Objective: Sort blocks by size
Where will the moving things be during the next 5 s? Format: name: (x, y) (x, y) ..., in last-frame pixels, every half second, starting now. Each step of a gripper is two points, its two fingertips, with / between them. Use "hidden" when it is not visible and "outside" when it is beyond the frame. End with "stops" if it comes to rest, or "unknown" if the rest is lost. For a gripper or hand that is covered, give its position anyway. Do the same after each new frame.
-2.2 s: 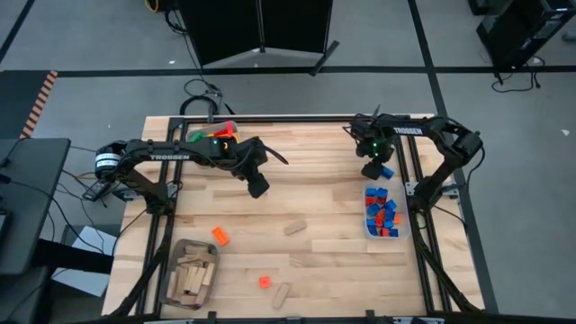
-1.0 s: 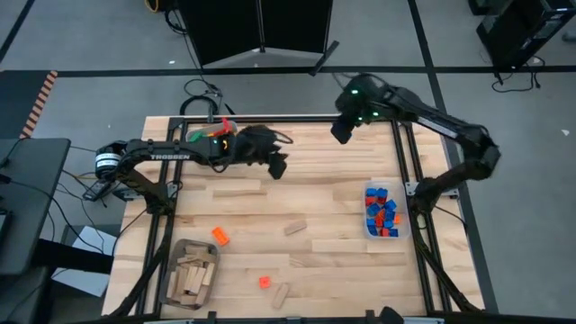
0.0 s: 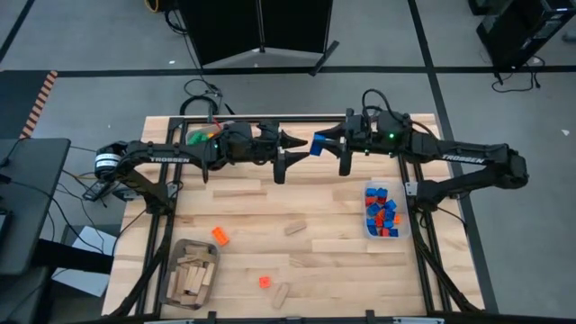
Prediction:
long blue block: (317, 145) (309, 149) (305, 150) (263, 122) hidden hidden hidden (222, 140) stops
robot's left gripper: (307, 144)/(309, 154) (308, 145)/(310, 156) (309, 148)/(310, 154) (272, 121)/(275, 124) (233, 139)/(236, 142) (219, 136)/(227, 145) (229, 128)/(239, 137) (227, 144)/(239, 153) (235, 188)/(242, 201) (243, 210)/(243, 225) (238, 208)/(238, 223)
robot's right gripper: (314, 140)/(315, 134) (300, 149)/(301, 143) (300, 148)/(301, 140) (314, 145)/(320, 129) (315, 149)/(321, 138) (314, 151)/(320, 141) (313, 159)/(319, 148) (301, 183)/(305, 167) (290, 212)/(289, 195) (289, 230)/(288, 214) (290, 231)/(287, 216)

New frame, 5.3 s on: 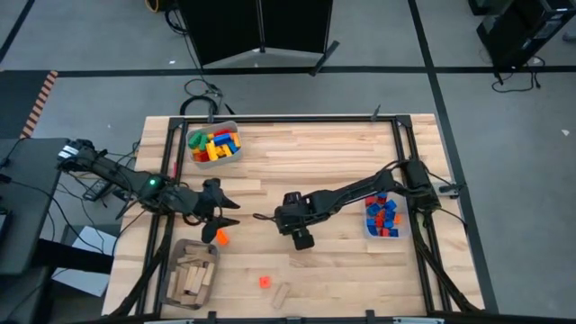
wooden block: hidden hidden hidden hidden (282, 176) (281, 174) (280, 172) (261, 174) hidden hidden hidden
robot's left gripper: (240, 208)/(239, 223) (240, 208)/(240, 223) (242, 206)/(242, 221) (260, 200)/(260, 216) (269, 170)/(276, 182) (276, 164)/(282, 173) (280, 167)/(281, 170) (261, 161)/(262, 164) (222, 191)/(224, 194) (189, 241)/(192, 243) (186, 263)/(191, 265)
robot's right gripper: (291, 233)/(288, 217) (293, 234)/(292, 224) (296, 223)/(297, 216) (285, 188)/(289, 180) (278, 179)/(281, 171) (277, 179)/(278, 171) (275, 181)/(278, 169) (297, 179)/(306, 160) (313, 181)/(321, 167) (307, 184)/(316, 171) (307, 185)/(316, 172)

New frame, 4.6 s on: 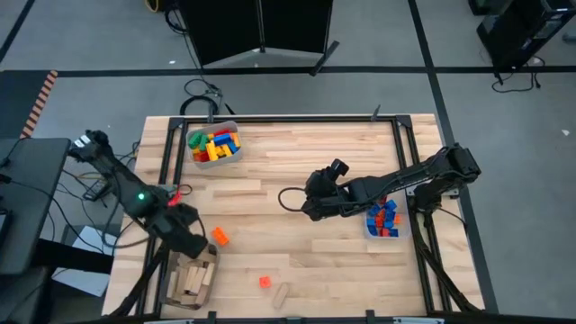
robot's left gripper: (188, 248)/(191, 249) (184, 264)/(192, 266) (187, 261)/(196, 265) (200, 249)/(207, 255) (206, 238)/(211, 247) (204, 240)/(209, 249) (205, 242)/(210, 251) (205, 241)/(210, 250) (206, 241)/(211, 249) (206, 241)/(211, 249) (216, 229)/(222, 237)
robot's right gripper: (307, 184)/(316, 171) (307, 186)/(315, 173) (302, 207)/(307, 192) (284, 231)/(283, 214) (270, 268)/(267, 247) (261, 294)/(256, 274) (261, 293)/(257, 274) (260, 288)/(258, 279) (268, 246)/(267, 237) (333, 202)/(338, 195) (368, 214)/(379, 209)

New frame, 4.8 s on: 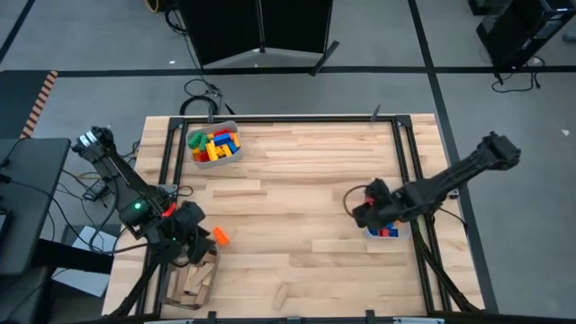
long orange block: (220, 236) (220, 236) hidden hidden (220, 236) (220, 236) (222, 233) (231, 225) (239, 217) stops
robot's left gripper: (210, 236)/(215, 245) (223, 225)/(229, 231) (248, 225)/(253, 234) (240, 223)/(243, 236) (240, 229)/(240, 242) (219, 226)/(225, 235) (213, 230)/(220, 237) (227, 213)/(235, 220) (247, 198)/(253, 206) (240, 203)/(243, 213) (243, 203)/(246, 214)
robot's right gripper: (360, 209)/(367, 205) (368, 215)/(382, 206) (361, 194)/(370, 182) (340, 194)/(345, 177) (331, 206)/(336, 189) (326, 202)/(332, 186) (326, 201)/(332, 187) (326, 201)/(331, 187) (326, 206)/(330, 192) stops

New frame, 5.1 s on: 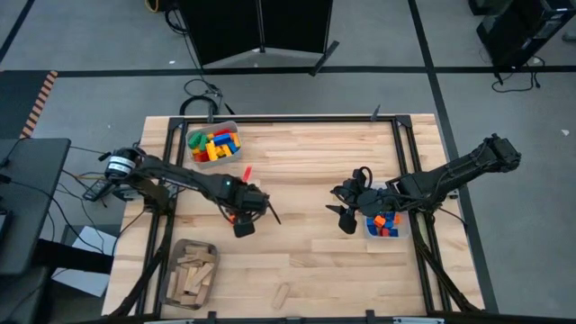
long orange block: (239, 217) hidden hidden (246, 198) hidden hidden hidden (196, 145) hidden (196, 145) (196, 145)
robot's left gripper: (243, 205)/(246, 216) (237, 213)/(240, 224) (233, 214)/(236, 224) (239, 213)/(243, 220) (230, 173)/(236, 177) (204, 146)/(211, 146) (194, 140)/(207, 141) (202, 131)/(215, 134) (237, 150)/(246, 159) (249, 174)/(256, 187) (252, 190)/(253, 206)
robot's right gripper: (326, 206)/(330, 192) (326, 206)/(330, 192) (325, 205)/(330, 191) (324, 201)/(329, 188) (322, 200)/(327, 187) (314, 186)/(320, 175) (314, 178)/(320, 170) (314, 178)/(320, 169) (313, 183)/(318, 172) (312, 194)/(314, 180) (316, 209)/(316, 191)

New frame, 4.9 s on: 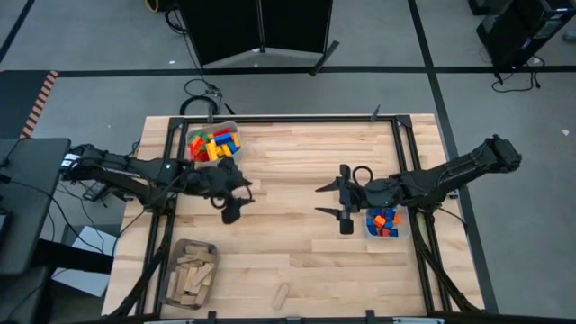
wooden block: (281, 295) (281, 295) hidden hidden hidden hidden (320, 229) (316, 210) (308, 178) stops
robot's left gripper: (253, 183)/(255, 199) (244, 211)/(242, 228) (237, 226)/(233, 244) (236, 235)/(231, 253) (236, 238)/(231, 257) (244, 240)/(238, 258) (247, 224)/(245, 243) (255, 195)/(261, 213) (285, 171)/(295, 182) (296, 160)/(309, 172) (304, 164)/(307, 166)
robot's right gripper: (315, 207)/(315, 190) (298, 237)/(296, 215) (288, 281)/(280, 264) (284, 304)/(274, 288) (290, 293)/(285, 284) (304, 268)/(303, 261) (327, 241)/(327, 234) (319, 212)/(321, 205) (308, 182)/(311, 175) (307, 179)/(310, 172) (305, 185)/(309, 174)

